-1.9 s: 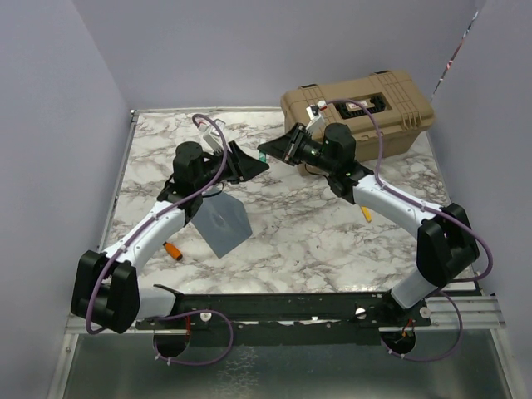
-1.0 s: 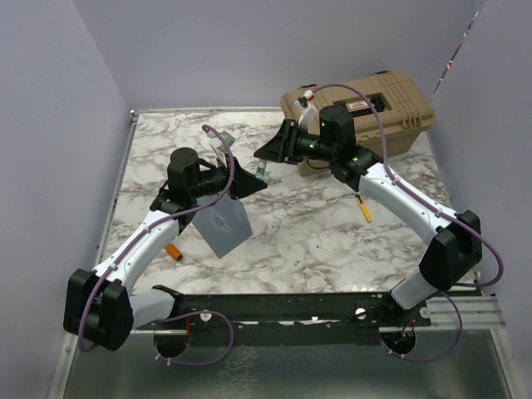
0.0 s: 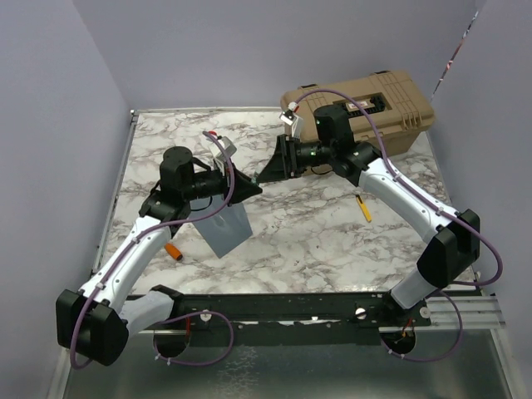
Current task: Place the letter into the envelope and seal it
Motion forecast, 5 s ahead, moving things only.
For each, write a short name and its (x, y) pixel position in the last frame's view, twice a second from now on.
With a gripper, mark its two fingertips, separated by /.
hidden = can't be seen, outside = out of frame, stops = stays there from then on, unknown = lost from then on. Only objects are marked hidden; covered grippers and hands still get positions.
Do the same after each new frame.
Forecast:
small clear glue cap: (258, 175) (258, 179) (261, 176) (283, 150) (302, 150) hidden hidden hidden (321, 214) stops
robot's left gripper: (261, 186)/(262, 188) (261, 191)/(262, 193) (261, 193)/(262, 195) (262, 197)/(263, 199) (258, 191)/(259, 192) (253, 184)/(255, 186) (252, 183)/(254, 184) (252, 183)/(254, 185) (256, 182)/(257, 183) (263, 176)/(264, 177) (262, 175)/(266, 177)
robot's right gripper: (258, 179)/(264, 178) (258, 177)/(262, 176) (260, 177)/(261, 177) (286, 143)/(287, 143) (303, 160)/(304, 160) (322, 212)/(324, 211) (320, 213)/(322, 213) (313, 215)/(329, 214) (284, 175)/(306, 174) (251, 153)/(263, 152) (254, 157)/(256, 157)

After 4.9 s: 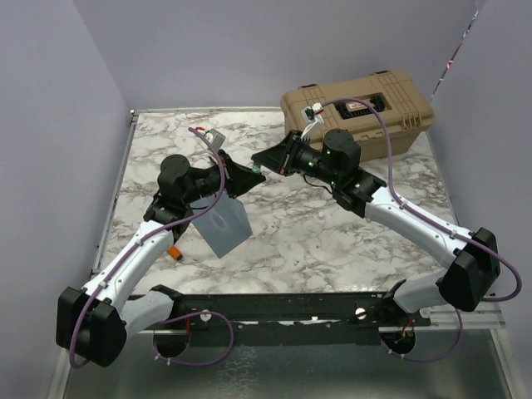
green and white glue stick: (256, 172) (257, 177) (257, 178) (252, 166) (246, 153) (243, 142) (244, 135) (237, 124) (235, 119) stops
robot's left gripper: (264, 175)/(265, 176) (261, 171)/(267, 176) (265, 175)/(266, 176) (257, 150)/(258, 150) (250, 140)/(251, 139) (250, 139)/(251, 138) (250, 129)/(251, 129) (249, 117)/(250, 117) (242, 111)/(243, 111) stops
robot's right gripper: (254, 157)/(256, 156) (252, 165)/(254, 164) (254, 161)/(268, 153) (257, 175)/(268, 165) (246, 159)/(251, 154) (244, 156)/(247, 153) (248, 145)/(248, 145) (253, 133)/(246, 138) (247, 148)/(257, 133) (237, 137)/(248, 123) (236, 137)/(248, 122)

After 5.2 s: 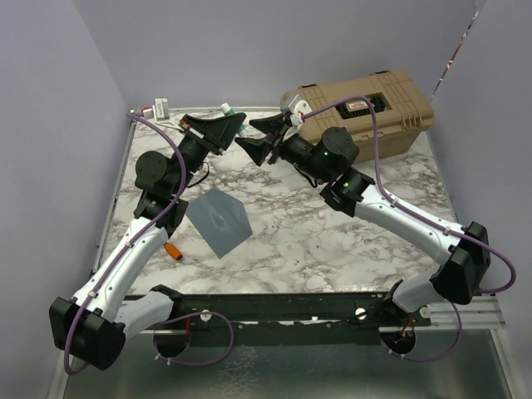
robot's left gripper: (242, 113)/(243, 113) (241, 115)/(242, 115) (240, 112)/(241, 112) (246, 123)/(247, 124) (244, 121)/(245, 121) (244, 118)/(245, 118) (243, 118)/(244, 118) (238, 114)/(239, 114) stops
robot's right gripper: (235, 137)/(249, 121) (237, 136)/(246, 124) (239, 128)/(240, 128) (251, 139)/(250, 140) (267, 128)/(267, 121) (246, 144)/(257, 123) (245, 135)/(250, 125) (241, 130)/(242, 127) (240, 127)/(239, 128) (242, 129)/(240, 132) (252, 125)/(236, 138)

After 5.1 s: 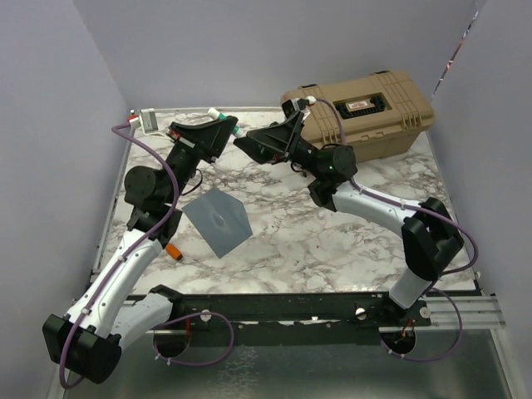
green and white glue stick: (225, 122) (226, 123) (227, 124) (227, 122) (225, 119) (233, 112) (248, 109) (252, 124) (253, 133) stops
robot's left gripper: (233, 116)/(234, 116) (234, 118)/(235, 117) (235, 118)/(236, 117) (235, 116)/(236, 116) (232, 113)/(233, 113) (235, 113)/(236, 113) (235, 112)/(247, 108) (248, 126)/(251, 121) (246, 130)/(248, 128) stops
robot's right gripper: (247, 133)/(234, 140) (249, 138)/(259, 122) (239, 141)/(248, 120) (237, 132)/(239, 129) (238, 127)/(239, 125) (241, 127)/(242, 126) (263, 114)/(264, 112) (262, 129)/(263, 127) (264, 139)/(265, 136) (264, 143)/(265, 140) (257, 151)/(262, 124)

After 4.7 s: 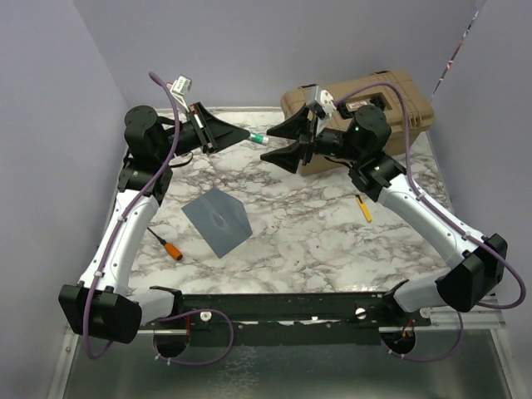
green and white glue stick: (253, 137) (253, 132) (252, 130) (251, 129) (250, 128) (256, 115) (268, 127) hidden hidden hidden hidden
robot's left gripper: (247, 132)/(247, 131) (248, 130)/(247, 128) (247, 128)/(246, 126) (246, 128)/(245, 126) (246, 127)/(245, 125) (249, 136)/(240, 120) (226, 153)/(237, 142) (208, 203)/(217, 197) (201, 207)/(201, 207) stops
robot's right gripper: (262, 154)/(267, 132) (250, 149)/(254, 124) (249, 141)/(252, 118) (245, 133)/(247, 119) (239, 133)/(240, 125) (243, 120)/(245, 115) (260, 120)/(264, 118) (231, 194)/(235, 191) (219, 204)/(222, 202) (214, 215)/(218, 212) (217, 216)/(220, 212)

